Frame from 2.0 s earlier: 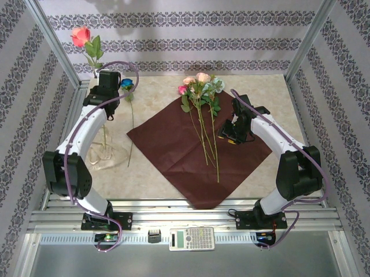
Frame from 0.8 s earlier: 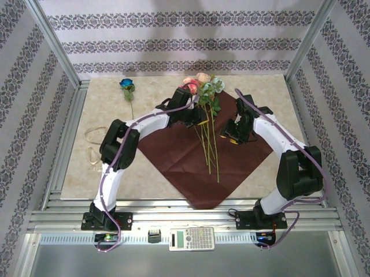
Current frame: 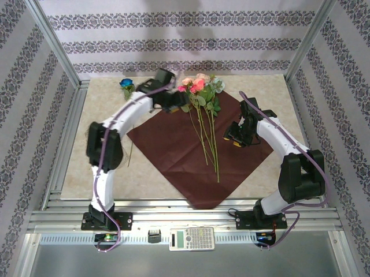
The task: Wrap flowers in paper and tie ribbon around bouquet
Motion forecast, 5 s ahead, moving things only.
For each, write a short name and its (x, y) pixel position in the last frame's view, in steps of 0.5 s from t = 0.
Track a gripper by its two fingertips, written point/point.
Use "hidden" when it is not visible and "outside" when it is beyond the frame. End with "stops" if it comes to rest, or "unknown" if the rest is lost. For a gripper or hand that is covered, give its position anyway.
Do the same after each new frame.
blue rose: (131, 113) (131, 113) (125, 108) (135, 93) (178, 84) (213, 100) (211, 102) (216, 107) (222, 111) stops
robot's left gripper: (178, 108)/(187, 104) (128, 120)/(137, 117) (130, 120)/(130, 120) (119, 90)/(119, 90) (197, 99)/(197, 99) (217, 105)/(217, 105) (209, 111)/(211, 110) (194, 121)/(200, 117) (192, 125)/(196, 122) (189, 132)/(193, 128) (186, 137)/(191, 133)
robot's right gripper: (226, 138)/(234, 143) (224, 139)/(232, 143) (224, 140)/(232, 144) (223, 139)/(231, 143) (224, 138)/(231, 142) (233, 141)/(241, 146) (233, 142)/(241, 147) (231, 143)/(239, 148) (227, 129)/(234, 133) (222, 121)/(229, 125) (218, 120)/(224, 123)

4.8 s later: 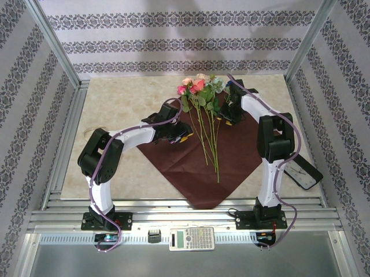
blue rose: (223, 112) (225, 111) (216, 107) (210, 105) stops
robot's left gripper: (187, 136)/(191, 133) (183, 138)/(187, 135) (181, 141)/(185, 137) (180, 140)/(184, 137) (178, 143)/(182, 139) (177, 144)/(181, 141) (157, 155)/(161, 149) (156, 150)/(158, 148) (156, 148)/(157, 146) (156, 146)/(157, 144) (149, 147)/(154, 138)
robot's right gripper: (220, 119)/(226, 122) (221, 121)/(221, 121) (215, 104)/(215, 104) (205, 120)/(205, 120) (205, 110)/(205, 110) (202, 116)/(210, 117) (186, 141)/(195, 139) (166, 182)/(177, 171) (172, 183)/(180, 173) (177, 178)/(177, 177) (173, 173)/(174, 172)

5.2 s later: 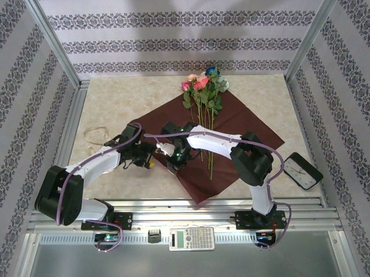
small pink rose: (191, 114) (191, 114) (191, 114) (191, 114) (191, 114) (190, 114) (189, 115) (187, 118) (186, 117) (185, 116) (184, 114)
brown and red wrapping paper: (206, 140) (206, 140) (205, 140) (205, 140) (204, 138) (204, 137) (203, 136) (201, 138) (200, 137) (199, 134) (195, 132)
robot's left gripper: (154, 161)/(158, 152) (157, 167)/(160, 156) (165, 167)/(167, 160) (167, 165)/(167, 165) (165, 163)/(165, 163) (165, 163)/(165, 163) (165, 161)/(165, 161) (161, 167)/(161, 167) (158, 171)/(159, 162) (152, 171)/(155, 159) (142, 169)/(145, 157)
robot's right gripper: (173, 172)/(173, 172) (174, 172)/(174, 172) (171, 172)/(171, 172) (170, 172)/(178, 167) (179, 168)/(189, 161) (192, 169)/(205, 163) (202, 170)/(203, 170) (199, 173)/(199, 173) (195, 158)/(195, 158) (192, 147)/(192, 147) (190, 144)/(190, 144)

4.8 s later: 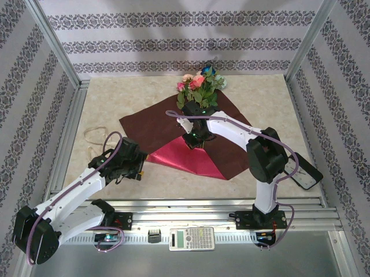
robot's left gripper: (143, 171)/(147, 158) (150, 166)/(155, 156) (151, 157)/(155, 149) (150, 156)/(154, 148) (151, 154)/(153, 151) (154, 152)/(154, 152) (159, 156)/(159, 156) (161, 157)/(161, 157) (161, 161)/(161, 161) (160, 163)/(160, 163) (160, 164)/(160, 164)
robot's right gripper: (190, 145)/(191, 145) (189, 141)/(189, 141) (188, 140)/(188, 140) (189, 141)/(189, 141) (189, 142)/(189, 141) (193, 136)/(201, 135) (190, 162)/(198, 171) (173, 161)/(176, 171) (182, 165)/(182, 165) (196, 171)/(197, 174) (207, 168)/(208, 175)

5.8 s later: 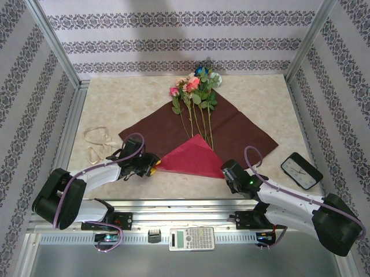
brown and red wrapping paper: (198, 137) (199, 138) (199, 138) (201, 138) (206, 139) (215, 142) (216, 143) (217, 143) (218, 144) (214, 143) (208, 143)
robot's left gripper: (156, 168)/(159, 162) (154, 166)/(155, 165) (154, 167)/(154, 167) (157, 163)/(157, 163) (164, 160)/(164, 160) (174, 160)/(174, 160) (183, 160)/(183, 160) (186, 163)/(191, 164) (184, 168)/(192, 168) (169, 170)/(181, 168) (156, 178)/(168, 175)
robot's right gripper: (228, 174)/(229, 174) (230, 174)/(230, 174) (227, 159)/(233, 165) (183, 163)/(184, 163) (179, 169)/(180, 169) (177, 165)/(182, 167) (200, 161)/(201, 162) (202, 162)/(203, 163) (202, 158)/(207, 161) (204, 157)/(207, 160) (192, 166)/(192, 167)

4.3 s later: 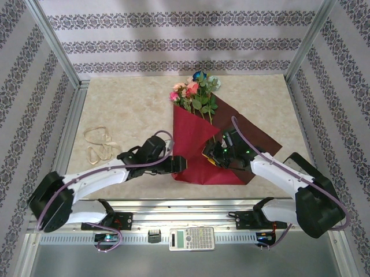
brown and red wrapping paper: (217, 144) (211, 143) (202, 144) (202, 144) (202, 144) (202, 144) (202, 144) (202, 144) (204, 143) (210, 142) (213, 142)
robot's left gripper: (175, 167)/(186, 166) (158, 176)/(172, 174) (156, 176)/(166, 172) (161, 179)/(166, 177) (163, 180)/(163, 180) (164, 177)/(164, 177) (161, 180)/(168, 178) (165, 177)/(165, 177) (171, 173)/(171, 173) (177, 173)/(177, 173) (185, 174)/(185, 174)
robot's right gripper: (203, 154)/(208, 158) (198, 164)/(199, 166) (180, 169)/(180, 170) (178, 173)/(178, 173) (179, 171)/(179, 172) (179, 177)/(180, 178) (179, 178)/(179, 178) (179, 178)/(179, 179) (177, 178)/(177, 178) (180, 170)/(182, 171) (201, 172)/(201, 172)

